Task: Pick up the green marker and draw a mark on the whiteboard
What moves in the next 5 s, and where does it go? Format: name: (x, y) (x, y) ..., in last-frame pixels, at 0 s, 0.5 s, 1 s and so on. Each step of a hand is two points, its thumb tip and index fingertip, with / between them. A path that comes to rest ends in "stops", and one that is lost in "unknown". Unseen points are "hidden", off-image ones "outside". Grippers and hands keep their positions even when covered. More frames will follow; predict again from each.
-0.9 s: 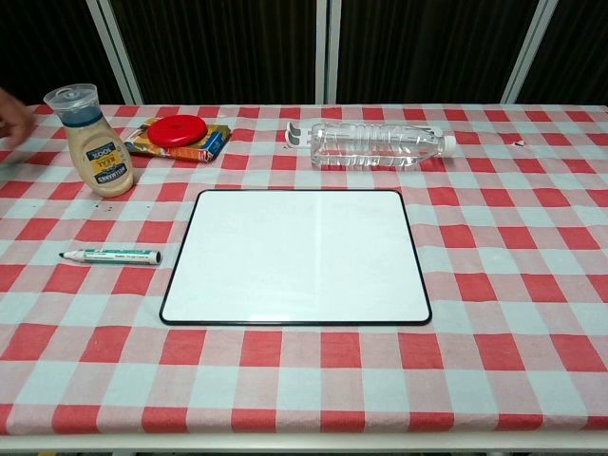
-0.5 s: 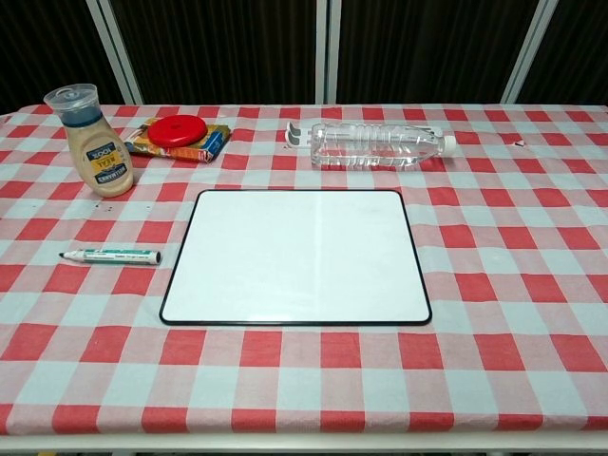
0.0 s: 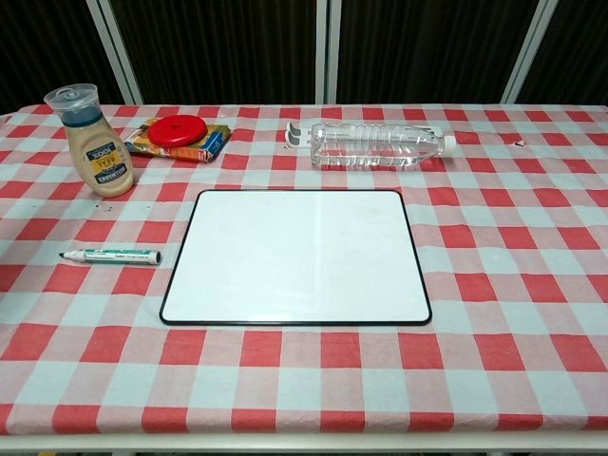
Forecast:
green and white marker: (111, 256) (111, 256) (111, 256) (111, 256) (115, 255) (149, 239) (230, 212) (288, 208) (282, 236) (272, 233) (284, 235)
robot hand: outside (85, 251)/(113, 209) (119, 267)/(135, 244) (129, 269)/(142, 249) (137, 263)/(145, 247) (172, 243)/(177, 227) (248, 210)/(250, 192) (304, 205)/(304, 189) (299, 230)/(299, 215) (289, 225)/(288, 209) (304, 229)/(303, 214)

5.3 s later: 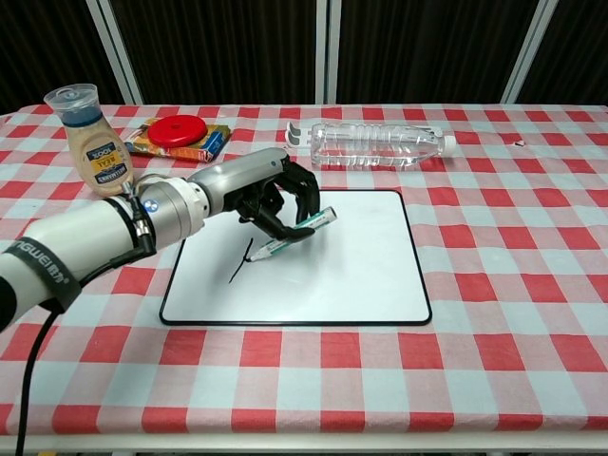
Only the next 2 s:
green and white marker: (291, 236) (343, 232) (270, 202) (167, 203) (111, 224)
robot hand: (313, 231)/(312, 217) (366, 227)/(364, 211) (293, 200)/(295, 184) (183, 205)/(199, 185) (121, 226)/(152, 200)

